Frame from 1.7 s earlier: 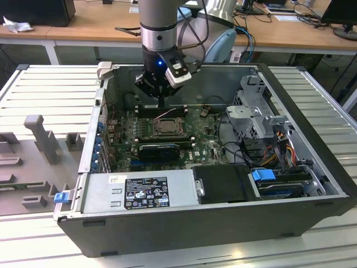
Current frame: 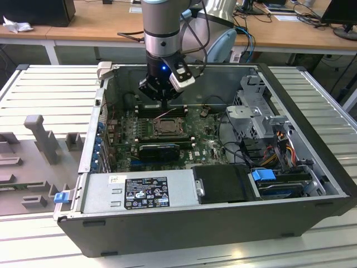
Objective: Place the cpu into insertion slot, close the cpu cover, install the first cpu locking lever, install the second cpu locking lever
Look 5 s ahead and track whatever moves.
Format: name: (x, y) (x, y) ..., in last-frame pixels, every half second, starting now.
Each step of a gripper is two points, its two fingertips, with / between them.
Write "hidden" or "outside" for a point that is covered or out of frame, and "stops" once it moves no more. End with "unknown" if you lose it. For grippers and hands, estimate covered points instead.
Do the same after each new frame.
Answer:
gripper: (164, 110)/(164, 110) (164, 110)/(164, 110) (165, 111)/(165, 111) (167, 111)/(166, 111) (169, 111)/(169, 111) (171, 112)/(171, 112) (171, 115)/(171, 115) stops

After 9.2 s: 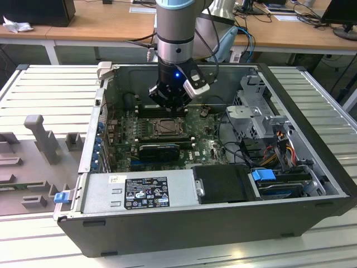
gripper: (173, 118)/(173, 118) (173, 116)/(173, 116) (173, 123)/(173, 123) (172, 126)/(172, 126) (171, 131)/(171, 131) (167, 133)/(166, 133) (166, 136)/(165, 136) (161, 136)/(161, 136) (158, 137)/(158, 137) (155, 137)/(155, 137) (154, 138)/(154, 139)

